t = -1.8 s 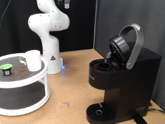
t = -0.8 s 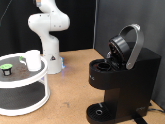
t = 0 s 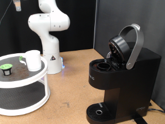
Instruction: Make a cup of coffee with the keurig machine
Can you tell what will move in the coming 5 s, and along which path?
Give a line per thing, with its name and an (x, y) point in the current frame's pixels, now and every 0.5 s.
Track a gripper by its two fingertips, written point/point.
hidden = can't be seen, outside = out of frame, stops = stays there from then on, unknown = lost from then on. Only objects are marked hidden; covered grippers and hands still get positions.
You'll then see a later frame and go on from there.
green-topped coffee pod: (6, 69) (6, 69) (6, 69) (6, 69) (6, 69) (6, 69) (6, 69) (6, 69) (5, 69) (5, 68) (3, 55)
white robot gripper: (19, 10)/(16, 7) (11, 12)/(9, 8) (13, 23)/(7, 18) (16, 30)/(5, 25) (15, 36)/(2, 32) (14, 46)/(0, 41) (14, 58)/(0, 52) (13, 67)/(0, 61) (10, 71)/(1, 66) (9, 69)/(1, 65) (6, 55)/(0, 52)

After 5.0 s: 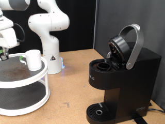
green-topped coffee pod: (3, 55) (15, 55) (27, 51) (44, 43) (53, 40) (72, 35) (75, 34) (86, 34) (94, 41) (99, 54) (102, 61)
white robot gripper: (6, 55)/(0, 52) (17, 54)/(12, 53) (27, 50)/(23, 50) (43, 42)/(40, 44) (51, 40)/(51, 40) (71, 37)/(72, 35) (74, 37)/(75, 34) (86, 36)/(87, 34) (95, 43)/(95, 40) (100, 57)/(99, 53) (103, 65)/(102, 59)

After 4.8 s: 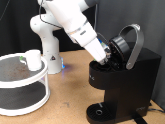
green-topped coffee pod: (102, 60) (102, 63) (103, 66) stops
white robot gripper: (103, 63)/(102, 59) (104, 66)/(103, 60) (106, 70)/(104, 62) (106, 67)/(103, 59) (104, 60)/(101, 54) (102, 53)/(100, 48) (104, 38)/(100, 34) (107, 20)/(101, 17) (127, 8)/(114, 7) (145, 9)/(130, 8) (159, 15)/(143, 13)

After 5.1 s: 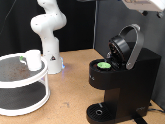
black coffee machine lid with silver handle: (126, 47) (123, 48) (120, 48) (117, 49) (112, 56) (110, 61) stops
white robot gripper: (161, 16)/(146, 14) (150, 21)/(138, 19) (138, 26)/(130, 24) (125, 30)/(120, 28) (106, 40)/(103, 37) (99, 54)/(96, 52) (99, 53)/(97, 51) (102, 49)/(99, 46) (93, 47)/(91, 44) (77, 47)/(77, 44) (70, 42)/(69, 40)

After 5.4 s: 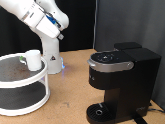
white mug: (33, 60) (33, 60) (33, 60) (33, 60) (33, 60) (33, 60) (33, 60) (33, 60) (33, 59) (34, 56) (35, 50)
white robot gripper: (62, 38)/(62, 36) (49, 38)/(49, 37) (39, 36)/(39, 34) (27, 35)/(27, 33) (15, 34)/(16, 33) (14, 43)/(16, 40) (19, 55)/(21, 50) (25, 64)/(26, 57) (25, 62)/(26, 58) (25, 59)/(26, 56) (25, 52)/(26, 49)

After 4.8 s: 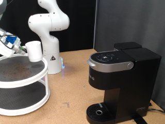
white mug: (34, 51) (37, 48) (40, 52) (56, 53) (66, 58) (67, 68) (71, 80) (77, 89) (85, 96) (93, 101) (97, 102)
white robot gripper: (24, 54)/(25, 51) (26, 50)/(28, 47) (29, 53)/(31, 50) (45, 54)/(48, 51) (55, 58)/(57, 55) (57, 66)/(59, 64) (61, 79)/(63, 76) (66, 87)/(69, 85) (74, 94)/(77, 92) (82, 99)/(85, 96) (86, 101)/(88, 98)

